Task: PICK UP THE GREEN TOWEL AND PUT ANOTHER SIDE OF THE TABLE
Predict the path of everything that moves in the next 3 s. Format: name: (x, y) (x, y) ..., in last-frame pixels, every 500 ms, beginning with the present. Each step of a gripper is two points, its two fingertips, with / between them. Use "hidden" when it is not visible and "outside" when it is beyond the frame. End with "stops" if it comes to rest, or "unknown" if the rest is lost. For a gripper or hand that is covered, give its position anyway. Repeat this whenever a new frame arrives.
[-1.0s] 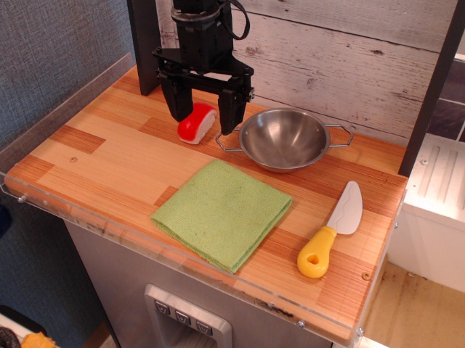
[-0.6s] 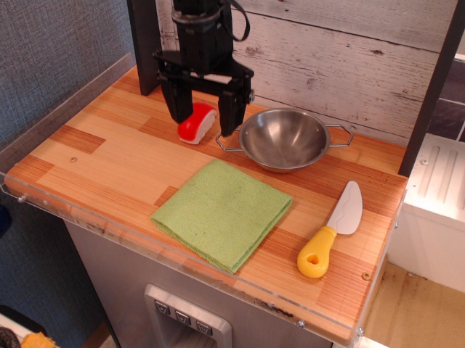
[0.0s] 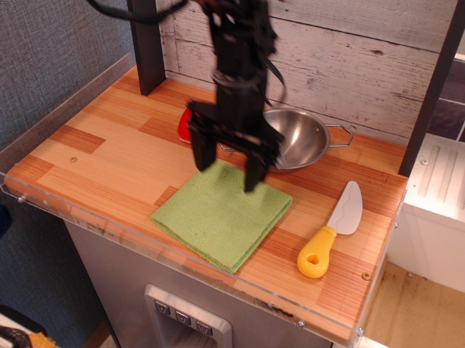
green towel: (222, 213) (220, 214) (207, 217) (190, 201) (144, 173) (103, 170) (78, 167)
black robot gripper: (203, 170)/(250, 191) (207, 206)/(248, 232) (193, 213)/(233, 238) (176, 196)/(213, 218) (132, 170)/(165, 189) (89, 169)/(124, 184) (66, 159)/(101, 174)

